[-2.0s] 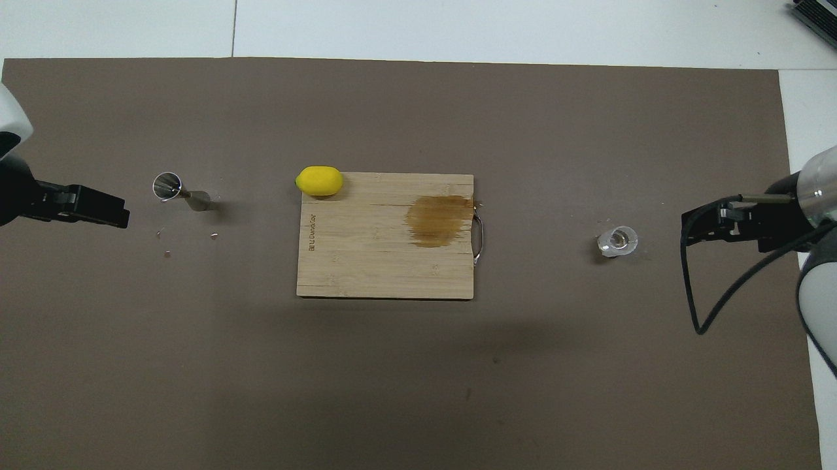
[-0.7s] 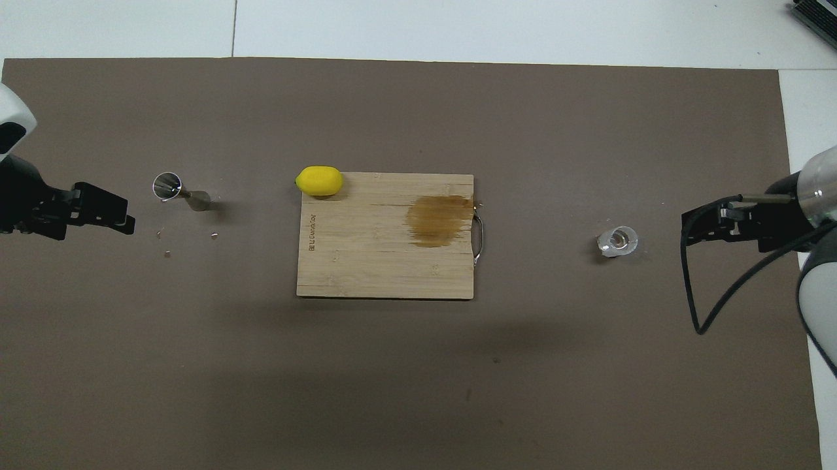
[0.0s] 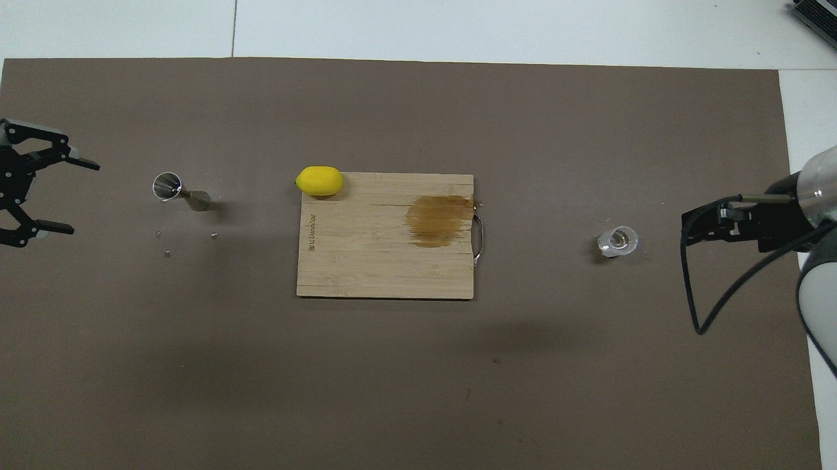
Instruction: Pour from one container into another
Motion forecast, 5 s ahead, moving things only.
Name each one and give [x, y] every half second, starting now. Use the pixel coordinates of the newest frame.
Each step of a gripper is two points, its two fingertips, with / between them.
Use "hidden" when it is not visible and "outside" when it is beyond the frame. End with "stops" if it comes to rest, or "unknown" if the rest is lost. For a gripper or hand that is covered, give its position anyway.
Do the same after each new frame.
steel jigger: [180, 192] [180, 192] [180, 192] [180, 192] [180, 192] [180, 192] [180, 192] [183, 194] [190, 195] [230, 196] [319, 200]
robot's left gripper: [94, 169]/[70, 227] [98, 162]/[104, 219] [100, 173]/[116, 222] [132, 173]/[151, 218] [151, 180]/[171, 223] [158, 172]/[180, 213] [160, 172]/[181, 210] [166, 176]/[181, 202] [174, 179]/[186, 201] [212, 178]/[220, 205] [314, 174]/[322, 202]
robot's right gripper: [759, 243]/[687, 237] [759, 243]/[687, 237] [759, 243]/[687, 237] [759, 243]/[687, 237] [767, 243]/[694, 236] [768, 243]/[695, 236] [772, 243]/[700, 235] [772, 243]/[700, 235] [778, 243]/[706, 234] [780, 245]/[709, 233] [772, 252]/[712, 213]

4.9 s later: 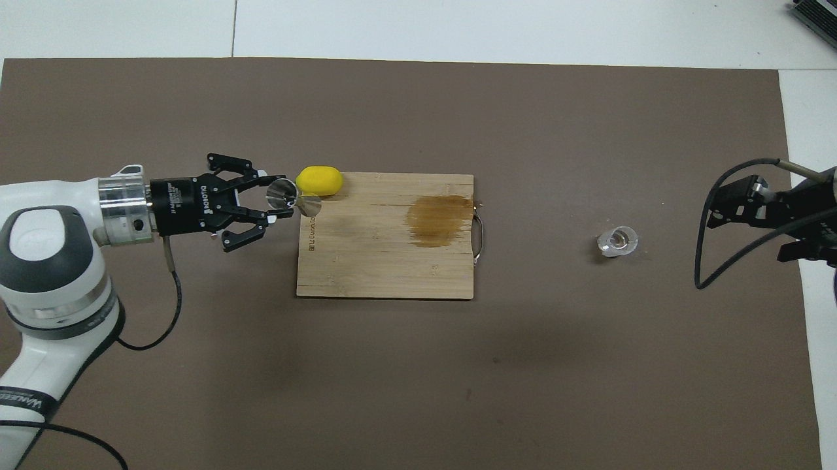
steel jigger: [292, 198] [387, 203] [422, 196] [432, 197] [436, 203] stops
small clear glass: [617, 242] [617, 242] [617, 242] [617, 242] [617, 242] [617, 242] [617, 242] [617, 242] [617, 243] [615, 242] [584, 218]
robot's left gripper: [281, 180]/[286, 209] [385, 181]/[398, 207] [421, 176]/[435, 199] [426, 178]/[440, 201] [432, 187]/[445, 210] [426, 182]/[447, 218] [428, 175]/[454, 221] [425, 188]/[432, 243] [383, 185]/[365, 238] [312, 170]/[272, 210] [200, 188]/[146, 202]
robot's right gripper: [781, 252]/[714, 222] [746, 251]/[705, 199] [695, 249]/[675, 197] [663, 255]/[651, 207] [644, 260]/[633, 216] [634, 263]/[622, 220] [626, 266]/[615, 224] [626, 267]/[614, 225] [622, 265]/[611, 226] [611, 255]/[605, 232] [584, 232]/[580, 207]

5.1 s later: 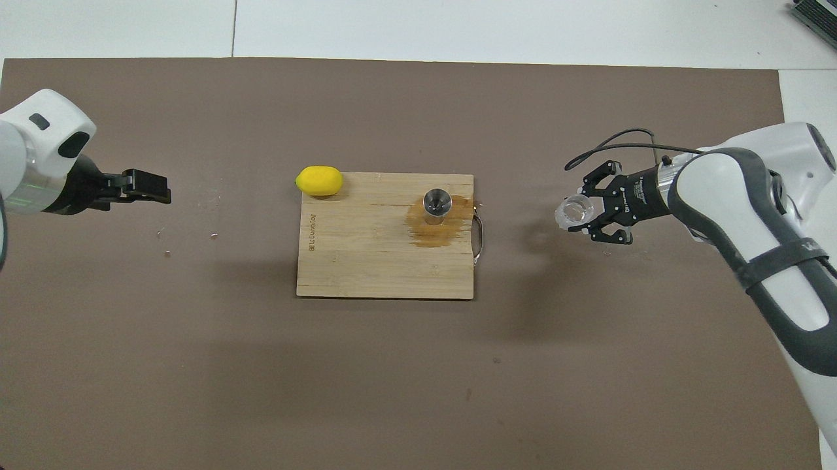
small clear glass: [574, 211] [535, 194] [492, 178] [471, 186] [462, 193] [459, 193] [457, 192] hidden hidden hidden [453, 190]
robot's left gripper: [169, 195]/[113, 202] [133, 221]/[68, 217] [134, 236]/[64, 227] [117, 233]/[45, 226] stops
robot's right gripper: [571, 228]/[568, 203] [535, 211]/[534, 186] [496, 199]/[497, 172] [481, 202]/[480, 175] [475, 206]/[471, 179] [476, 201]/[470, 174] [476, 198]/[468, 171] [474, 197]/[466, 170] [476, 196]/[467, 169] [473, 200]/[464, 174] [468, 201]/[462, 174]

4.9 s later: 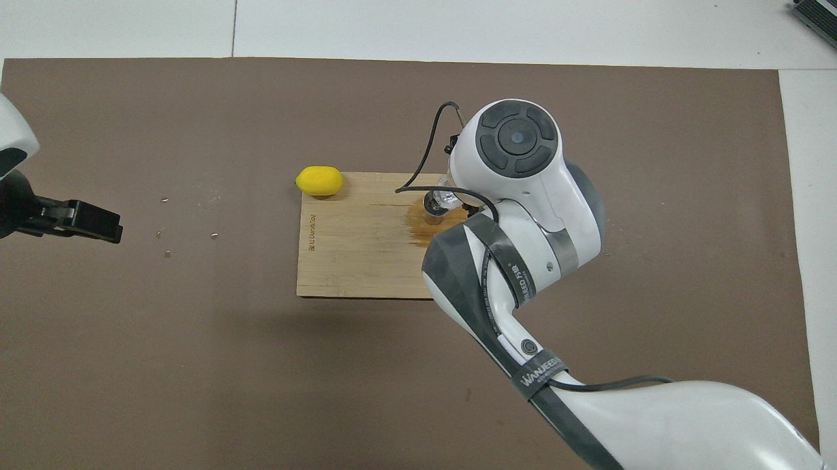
small clear glass: [449, 195] [466, 179] [507, 180] [556, 205] [594, 235] [604, 244] stops
robot's right gripper: [467, 202]/[459, 175] [478, 196]/[474, 168] [504, 197]/[501, 171] [562, 222]/[558, 197] [593, 248]/[589, 225] [604, 261]/[599, 227] [637, 266]/[627, 222] [681, 271]/[651, 233] [667, 258]/[619, 243] [661, 251]/[607, 241] [716, 228]/[650, 218]

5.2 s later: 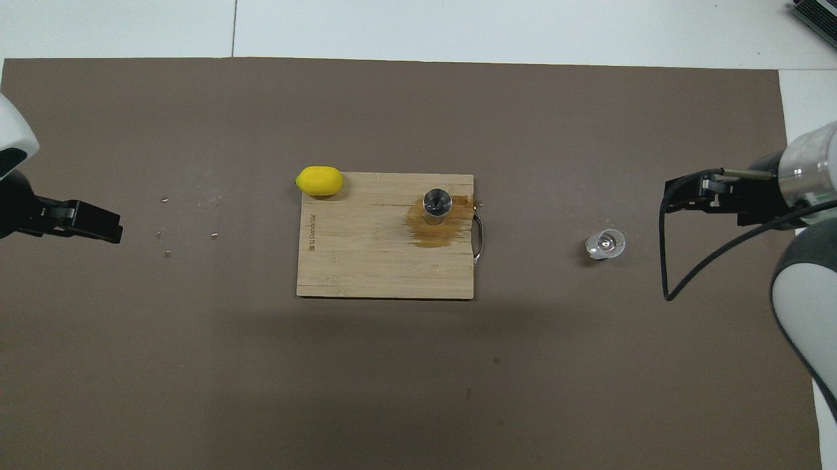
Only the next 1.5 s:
robot's right gripper: [740, 215]/[670, 204] [753, 203]/[681, 191] [753, 221]/[681, 210] [750, 227]/[679, 216]

